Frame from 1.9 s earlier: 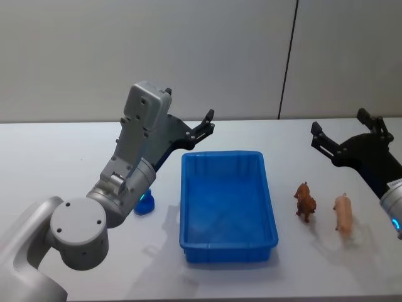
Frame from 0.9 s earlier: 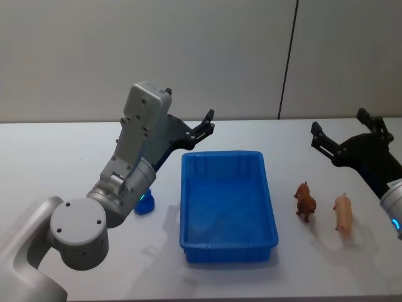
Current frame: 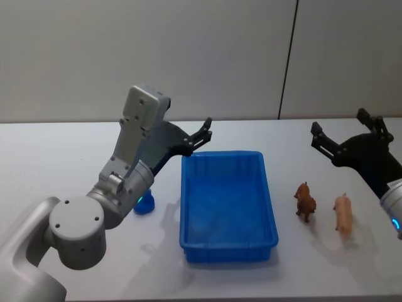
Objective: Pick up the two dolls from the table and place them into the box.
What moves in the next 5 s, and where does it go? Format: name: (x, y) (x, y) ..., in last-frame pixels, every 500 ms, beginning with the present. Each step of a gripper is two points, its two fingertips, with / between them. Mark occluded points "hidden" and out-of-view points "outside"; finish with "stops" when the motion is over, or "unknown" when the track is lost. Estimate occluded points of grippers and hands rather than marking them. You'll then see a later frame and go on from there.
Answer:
blue toy duck: (144, 201) (144, 201) (144, 201) (144, 201) (144, 201) (144, 201) (144, 201) (143, 201) (139, 198) (141, 181) (167, 152)
robot's left gripper: (167, 102)/(205, 121) (158, 122)/(194, 139) (148, 141)/(182, 155) (141, 158)/(173, 171) (135, 172)/(165, 184) (129, 180)/(158, 192) (131, 183)/(158, 195) (138, 188)/(153, 195) (136, 193)/(145, 197) (135, 172)/(143, 176) (155, 135)/(161, 139)

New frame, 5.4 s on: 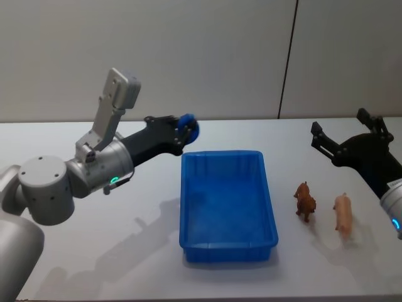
blue toy duck: (188, 129) (219, 161) (199, 220) stops
robot's left gripper: (186, 119)/(190, 122) (225, 118)/(236, 128) (230, 117)/(250, 138) (204, 109)/(231, 131) (173, 101)/(204, 120) (136, 93)/(172, 110) (115, 89)/(153, 104) (109, 88)/(148, 103) stops
robot's right gripper: (317, 127)/(360, 114) (317, 127)/(360, 114) (317, 127)/(360, 114) (317, 127)/(360, 114) (317, 127)/(360, 114) (317, 131)/(360, 118) (309, 150)/(350, 137) (298, 175)/(334, 161) (291, 192)/(325, 178) (290, 202)/(323, 187) (290, 208)/(320, 194)

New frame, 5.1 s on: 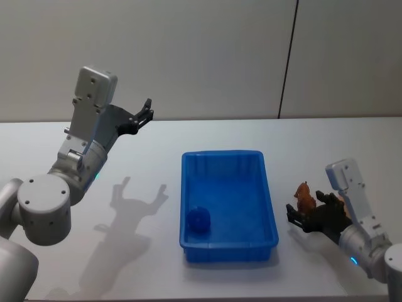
brown toy lion: (305, 201) (296, 184) (286, 168) (271, 165) (240, 211) (235, 217) (229, 223) (227, 226) stops
robot's right gripper: (291, 209)/(318, 196) (296, 204)/(310, 198) (292, 184)/(306, 177) (267, 158)/(280, 151) (230, 161)/(255, 144) (241, 164)/(273, 144) (277, 169)/(313, 154) (322, 189)/(362, 178) (341, 201)/(381, 197) (331, 201)/(370, 201) (322, 201)/(359, 203)

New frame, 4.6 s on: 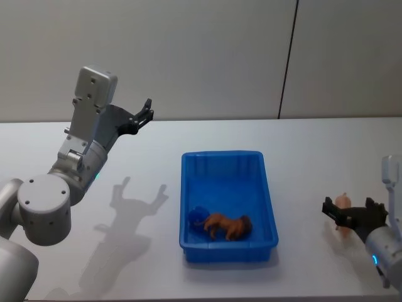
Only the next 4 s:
pink toy pig: (343, 215) (343, 215) (340, 211) (336, 203) (325, 187) (299, 161) (250, 166) (206, 189) (207, 189)
robot's right gripper: (329, 202)/(367, 202) (322, 201)/(357, 202) (328, 205)/(348, 207) (332, 206)/(345, 206) (318, 180)/(331, 180) (292, 154)/(305, 153) (248, 143)/(265, 138) (215, 144)/(245, 131) (229, 132)/(263, 118)

